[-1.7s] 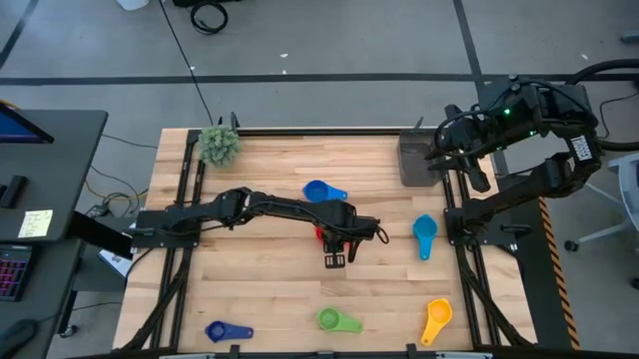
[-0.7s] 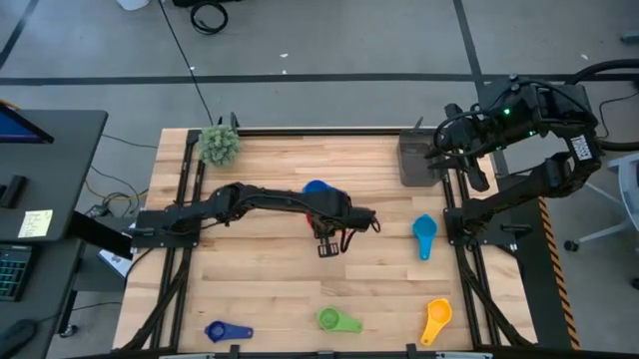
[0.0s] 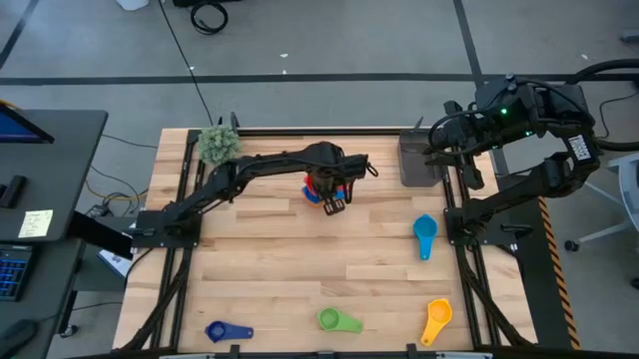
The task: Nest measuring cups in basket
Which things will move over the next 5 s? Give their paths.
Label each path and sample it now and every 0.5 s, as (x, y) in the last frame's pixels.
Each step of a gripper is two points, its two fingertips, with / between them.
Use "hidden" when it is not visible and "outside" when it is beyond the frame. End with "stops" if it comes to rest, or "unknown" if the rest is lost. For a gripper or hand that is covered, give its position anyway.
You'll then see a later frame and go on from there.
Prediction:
robot's left gripper: (323, 195)/(323, 195) (317, 198)/(318, 200) (323, 189)/(326, 195) (307, 180)/(311, 186) (286, 195)/(290, 203) (284, 208)/(287, 216) (282, 214)/(284, 223) stops
robot's right gripper: (425, 166)/(422, 156) (425, 165)/(422, 156) (426, 166)/(423, 157) (428, 167)/(426, 158) (438, 188)/(435, 180) (424, 199)/(425, 193) (426, 216)/(431, 211) (412, 227)/(417, 222) (413, 229)/(418, 224) (416, 234)/(422, 229) (411, 235)/(417, 230)

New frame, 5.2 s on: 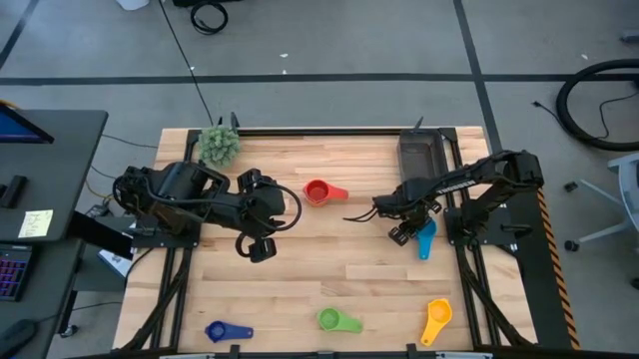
light blue measuring cup: (424, 234) (414, 229) (390, 211) (349, 189) (329, 184) (329, 184) (328, 186) (325, 189) stops
robot's left gripper: (282, 214)/(284, 223) (282, 214)/(284, 223) (282, 214)/(284, 223) (280, 216)/(282, 225) (259, 209)/(261, 217) (254, 205)/(256, 213) (254, 205)/(256, 213) (254, 205)/(256, 213) (254, 206)/(256, 214) (256, 199)/(258, 208) (274, 219)/(276, 228)
robot's right gripper: (413, 236)/(418, 232) (408, 236)/(408, 236) (375, 217)/(375, 216) (338, 198)/(338, 197) (318, 195)/(318, 195) (321, 193)/(321, 192) (322, 197)/(322, 196) (322, 199)/(321, 196) (325, 203)/(324, 199) (335, 191)/(335, 190) (390, 180)/(390, 179)

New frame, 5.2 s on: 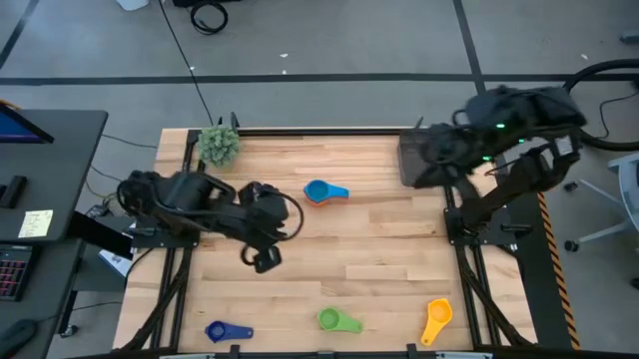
robot's left gripper: (283, 227)/(286, 236) (290, 256)/(293, 264) (278, 282)/(280, 291) (272, 292)/(274, 302) stops
robot's right gripper: (416, 189)/(415, 189) (460, 241)/(456, 237) (454, 267)/(453, 262) (443, 294)/(442, 289) (436, 299)/(435, 295) (435, 300)/(431, 290) (440, 304)/(435, 294) (438, 317)/(438, 308) (447, 311)/(454, 306) (449, 313)/(457, 307) (445, 312)/(449, 307)

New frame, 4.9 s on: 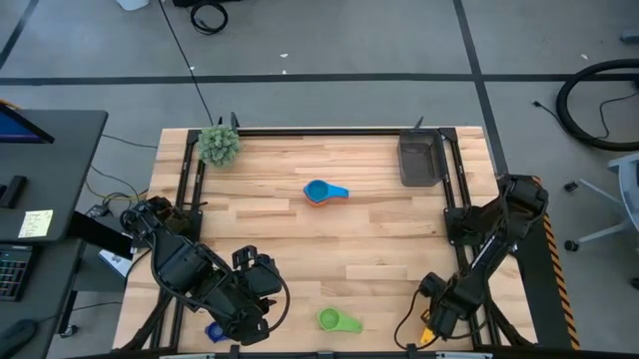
yellow measuring cup: (435, 321) (436, 328) (406, 283) (363, 222) (345, 187) (333, 192) (331, 182) (327, 188) stops
robot's left gripper: (273, 292)/(275, 302) (274, 291)/(276, 301) (274, 285)/(277, 294) (277, 260)/(281, 268) (274, 225)/(278, 233) (269, 194)/(273, 202) (272, 179)/(278, 185) (272, 181)/(278, 187) (273, 183)/(278, 189) stops
robot's right gripper: (445, 312)/(451, 305) (434, 306)/(434, 305) (400, 267)/(400, 266) (353, 204)/(353, 203) (338, 173)/(338, 172) (321, 180)/(321, 179) (320, 175)/(319, 175) (310, 184)/(309, 183) (310, 184)/(309, 184) (317, 187)/(314, 185) (311, 181)/(308, 178)

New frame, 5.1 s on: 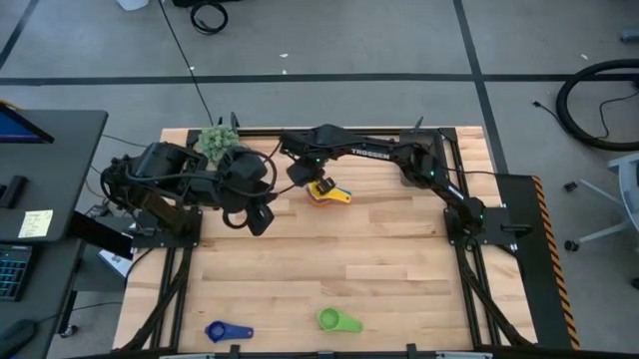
green measuring cup: (337, 321) (337, 321) (337, 321) (337, 321) (337, 321) (337, 321) (338, 323) (339, 324) (338, 326) (345, 312) (345, 276)
robot's left gripper: (273, 189)/(277, 196) (271, 209)/(274, 217) (269, 232)/(271, 240) (300, 273)/(303, 280) (304, 286)/(306, 293) (315, 301)/(317, 308) (322, 310)/(325, 315) (327, 310)/(330, 315) (327, 311)/(329, 313) (331, 302)/(331, 303) (334, 270)/(335, 270)
robot's right gripper: (306, 179)/(304, 175) (313, 168)/(312, 166) (362, 151)/(361, 149) (399, 152)/(399, 149) (404, 154)/(403, 151) stops

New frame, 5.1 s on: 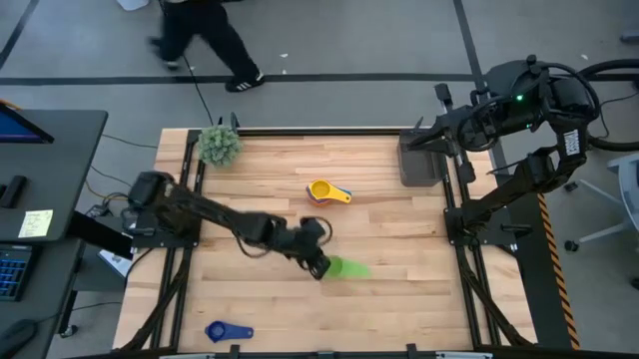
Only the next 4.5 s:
green measuring cup: (344, 268) (338, 240) (332, 212) (327, 189) stops
robot's left gripper: (328, 258)/(328, 258) (307, 195)/(308, 195) (306, 180)/(306, 180) (316, 181)/(316, 182) (315, 179)/(316, 181) (313, 180)/(315, 181) (311, 177)/(313, 179) (278, 187)/(279, 190) (224, 245)/(225, 248) (214, 275)/(215, 278)
robot's right gripper: (409, 151)/(408, 148) (400, 139)/(400, 137) (397, 124)/(397, 123) (399, 113)/(399, 112) (400, 105)/(400, 104) (402, 99)/(403, 98) stops

